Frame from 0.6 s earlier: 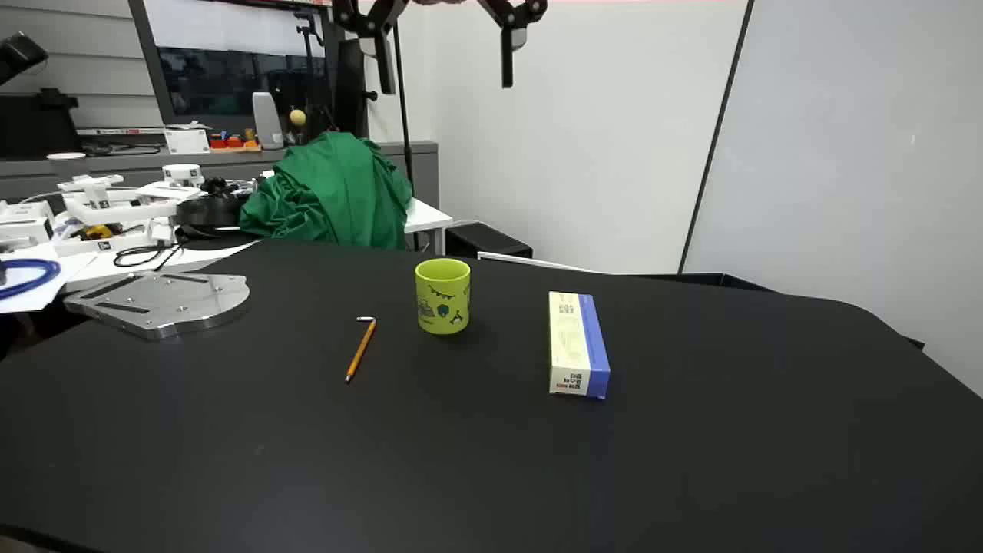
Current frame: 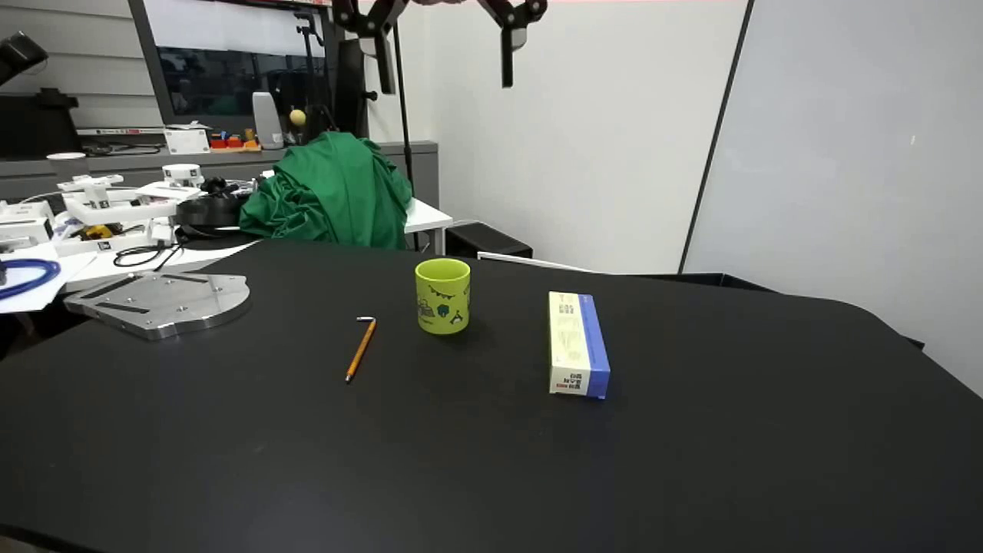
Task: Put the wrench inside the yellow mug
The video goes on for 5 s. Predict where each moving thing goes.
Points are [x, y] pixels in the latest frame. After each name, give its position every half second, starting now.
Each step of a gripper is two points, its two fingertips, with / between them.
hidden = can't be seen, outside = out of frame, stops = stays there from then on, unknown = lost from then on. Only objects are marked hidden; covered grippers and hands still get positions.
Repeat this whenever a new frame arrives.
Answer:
gripper: [505, 84]/[398, 91] [453, 146]/[366, 155] [359, 248]/[285, 250] [361, 311]/[295, 303] [372, 335]/[308, 327] [368, 345]/[305, 335] [375, 362]/[313, 353] [386, 367]/[325, 360] [388, 368]/[330, 360] [376, 371]/[342, 367] [376, 372]/[365, 371]

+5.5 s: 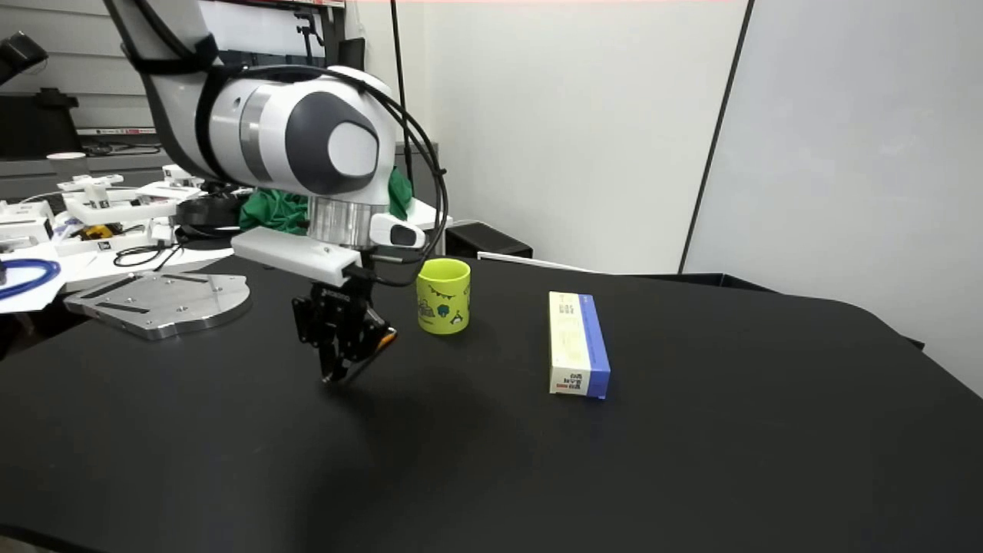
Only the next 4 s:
orange hex wrench: [363, 355] [359, 318] [357, 281] [363, 251] [377, 239] [394, 239] [412, 254] [423, 273] [428, 281]
gripper: [339, 377]/[330, 374] [329, 331]/[322, 326] [323, 279]/[320, 272] [319, 235]/[319, 228] [339, 216]/[342, 210] [356, 216]/[359, 210] [377, 232]/[380, 226] [390, 243]/[393, 236] [396, 254]/[404, 228]

